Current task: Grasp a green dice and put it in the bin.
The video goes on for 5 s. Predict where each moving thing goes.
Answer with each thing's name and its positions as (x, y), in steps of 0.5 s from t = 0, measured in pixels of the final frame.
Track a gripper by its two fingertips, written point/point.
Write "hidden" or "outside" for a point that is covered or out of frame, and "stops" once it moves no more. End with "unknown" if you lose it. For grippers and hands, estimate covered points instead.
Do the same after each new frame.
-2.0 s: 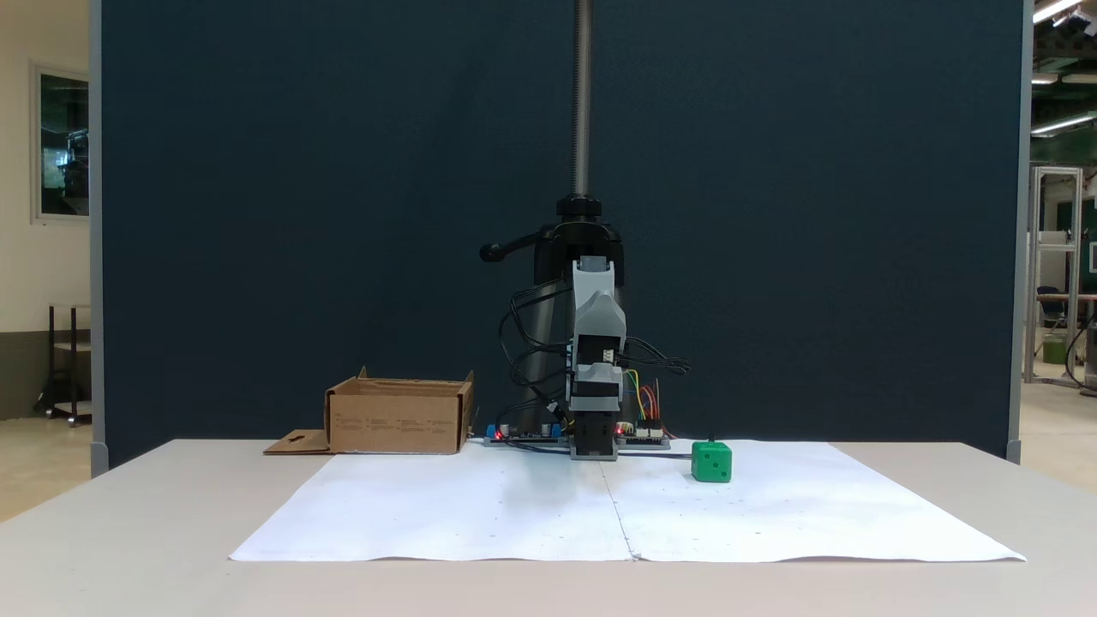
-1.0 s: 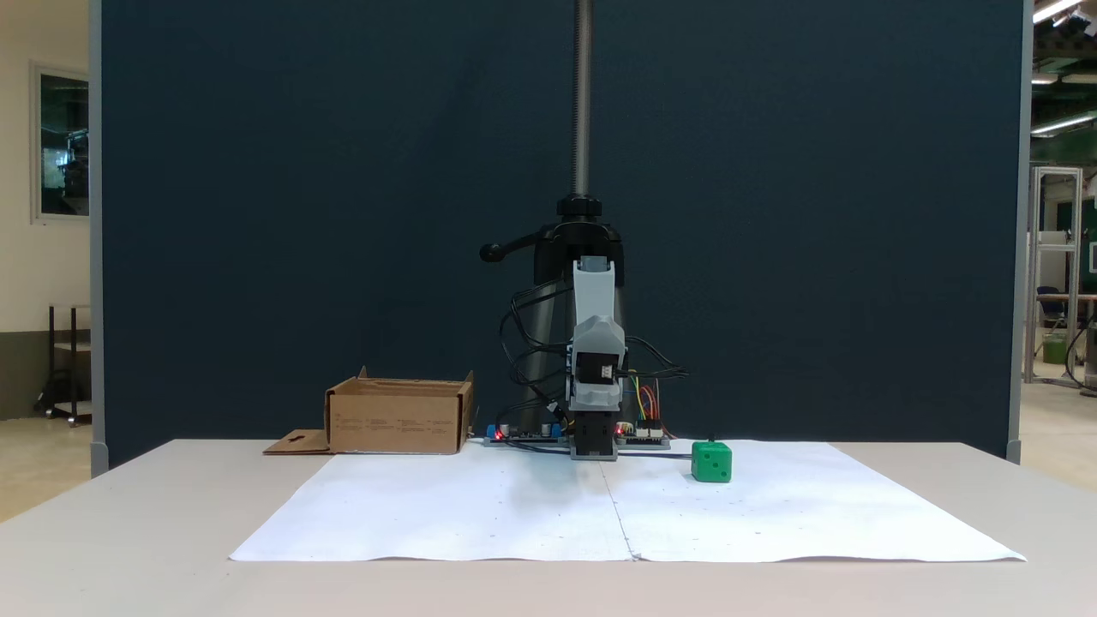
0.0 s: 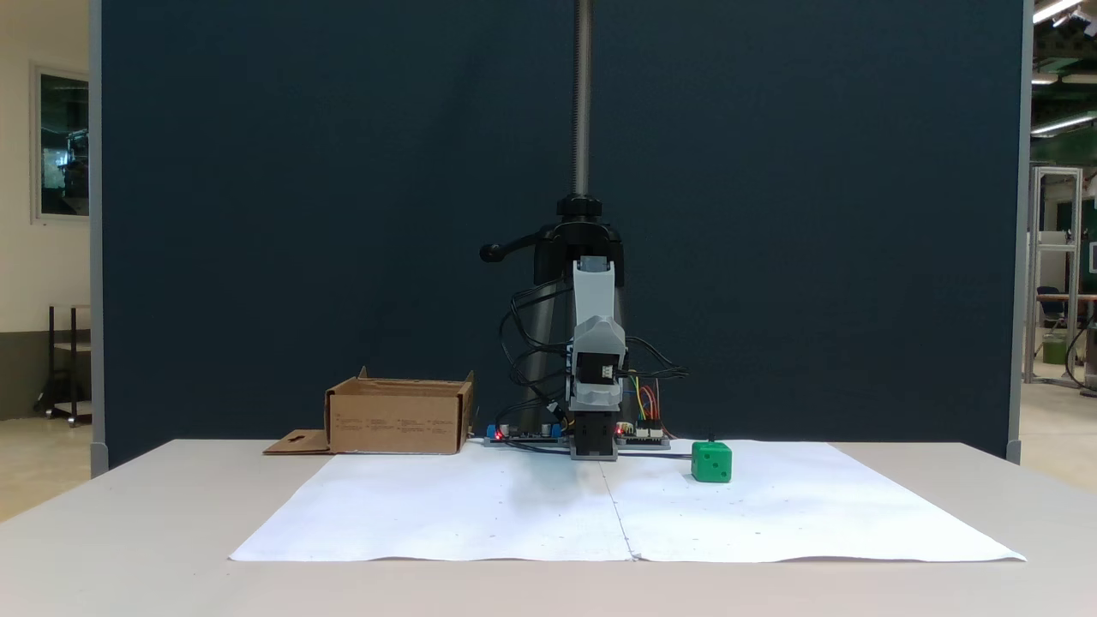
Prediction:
gripper: (604, 325)/(604, 383) (614, 327)/(613, 383) (656, 348)/(650, 388) (665, 413)/(662, 414) (698, 426)/(691, 420) (711, 434)/(706, 428) (693, 423)/(688, 420) (705, 432)/(698, 429) (715, 462)/(706, 454) (717, 477)/(709, 468) (715, 481)/(707, 471)

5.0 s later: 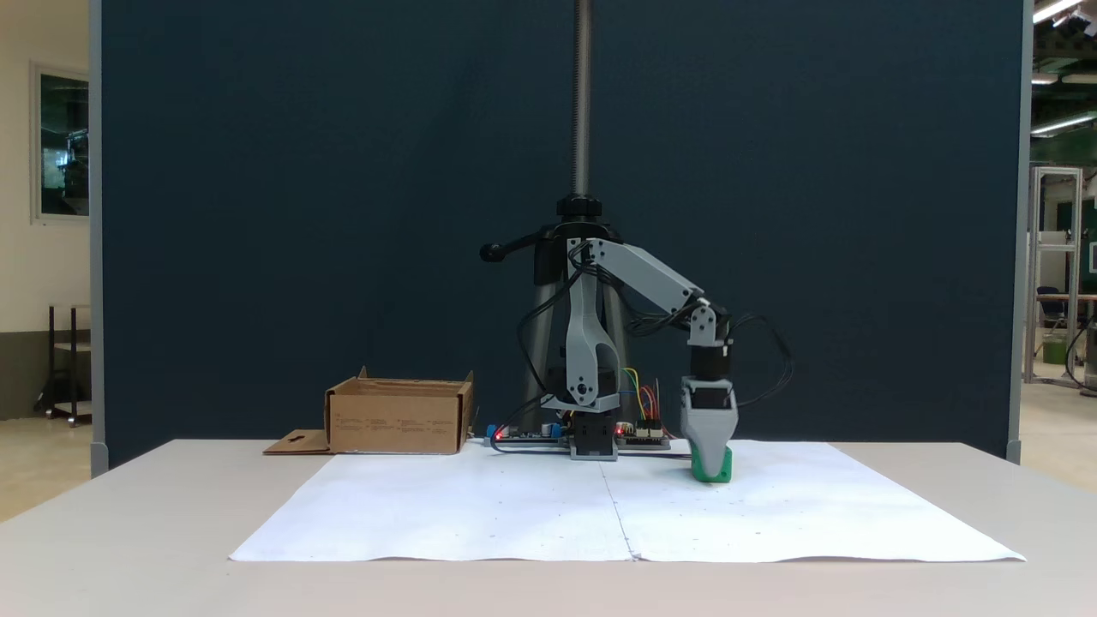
green dice: (711, 461) (711, 461) (711, 461) (711, 461) (712, 462) (714, 466) (660, 466) (522, 407) (403, 307) (383, 316) (412, 351)
gripper: (715, 481)/(707, 471) (703, 487)/(695, 475) (705, 489)/(698, 478) (713, 490)/(705, 480) (712, 491)/(706, 483) (711, 491)/(707, 486) (671, 494)/(682, 493) (507, 431)/(528, 444) (359, 294)/(375, 317) (355, 321)/(370, 337) (387, 366)/(407, 375)

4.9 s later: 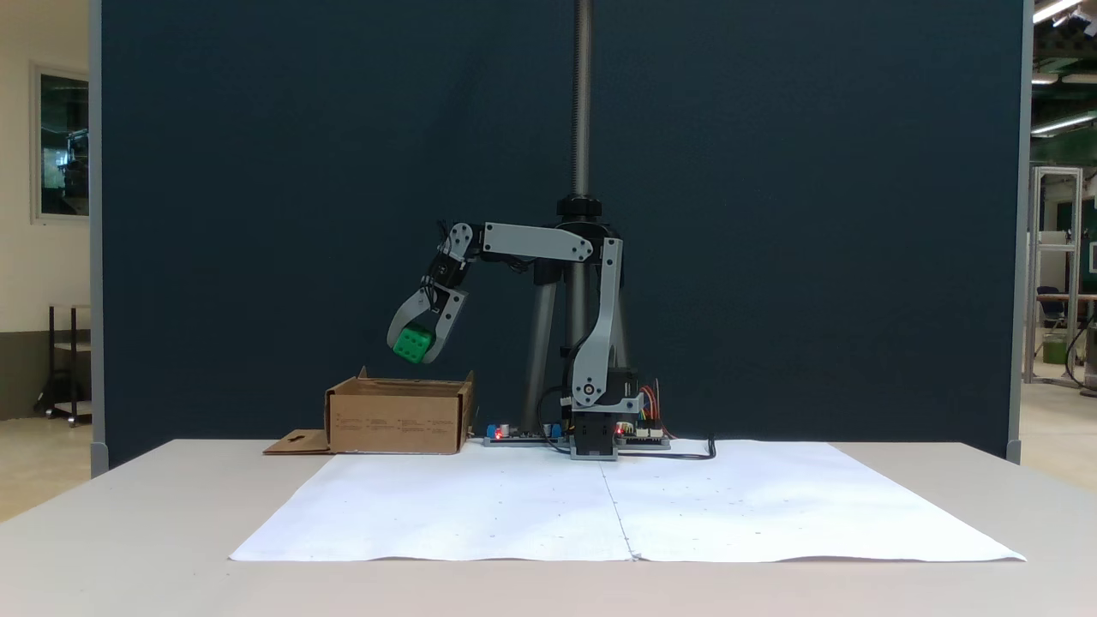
green dice: (413, 344) (410, 377) hidden hidden hidden hidden hidden hidden hidden hidden hidden
gripper: (387, 355)/(407, 365) (387, 396)/(409, 402) (345, 384)/(387, 399) (343, 231)/(371, 276) (489, 191)/(504, 250) (627, 309)/(624, 358) (616, 414)/(614, 454) (615, 397)/(614, 445) (614, 347)/(613, 402) (612, 300)/(613, 356) (611, 273)/(613, 326)

